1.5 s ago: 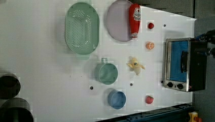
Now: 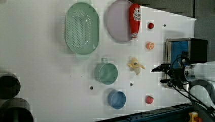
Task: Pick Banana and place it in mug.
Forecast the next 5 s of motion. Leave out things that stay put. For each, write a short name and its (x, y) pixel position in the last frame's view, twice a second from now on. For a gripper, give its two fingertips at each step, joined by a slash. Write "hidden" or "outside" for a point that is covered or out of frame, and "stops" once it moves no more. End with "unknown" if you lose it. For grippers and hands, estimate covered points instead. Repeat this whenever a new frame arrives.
peeled yellow toy banana: (136, 66) (136, 66) (135, 66) (136, 65) (138, 64) (156, 66) (171, 69) (168, 69) (130, 84) (111, 75) (110, 74)
black robot gripper: (152, 71)/(160, 81) (147, 63)/(157, 68) (136, 65)/(142, 68) (133, 65)/(138, 67) (136, 64)/(140, 65) (155, 67)/(159, 68) (171, 70)/(175, 71) (166, 69)/(171, 71) (128, 85)/(133, 87) (110, 76)/(114, 78) (110, 74)/(120, 80)

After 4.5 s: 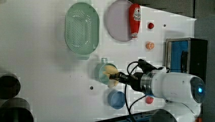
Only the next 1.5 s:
peeled yellow toy banana: (112, 75) (110, 74) (106, 74) (106, 74)
black robot gripper: (110, 77)/(114, 78) (110, 74)/(119, 81) (116, 70)/(128, 79) (151, 60)/(162, 73)

